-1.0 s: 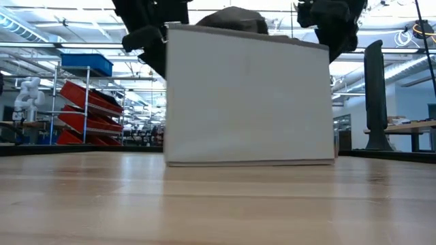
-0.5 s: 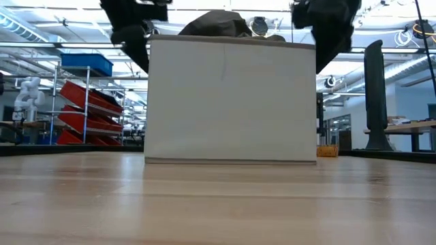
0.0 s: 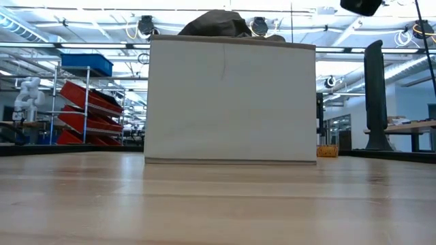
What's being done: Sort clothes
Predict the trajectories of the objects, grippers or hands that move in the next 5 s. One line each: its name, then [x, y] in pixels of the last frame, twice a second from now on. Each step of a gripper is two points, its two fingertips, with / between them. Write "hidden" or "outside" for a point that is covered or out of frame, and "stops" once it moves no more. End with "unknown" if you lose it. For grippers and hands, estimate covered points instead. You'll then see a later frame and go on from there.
dark gray clothing: [227, 48] [227, 48] [227, 55] [228, 58] stops
left gripper: outside [155, 47]/[159, 43] [163, 65]/[167, 61] [168, 39]/[171, 36] outside outside [111, 34]/[112, 30] [107, 45]/[108, 40] [105, 52]/[106, 47] [107, 58]/[109, 53] [112, 61]/[113, 57]
right gripper: outside [328, 58]/[324, 54] [310, 72]/[305, 68] [322, 63]/[317, 60] outside outside [339, 54]/[338, 50] [332, 69]/[331, 65] [329, 80]/[328, 76] [329, 89]/[327, 85] [333, 75]/[332, 70]

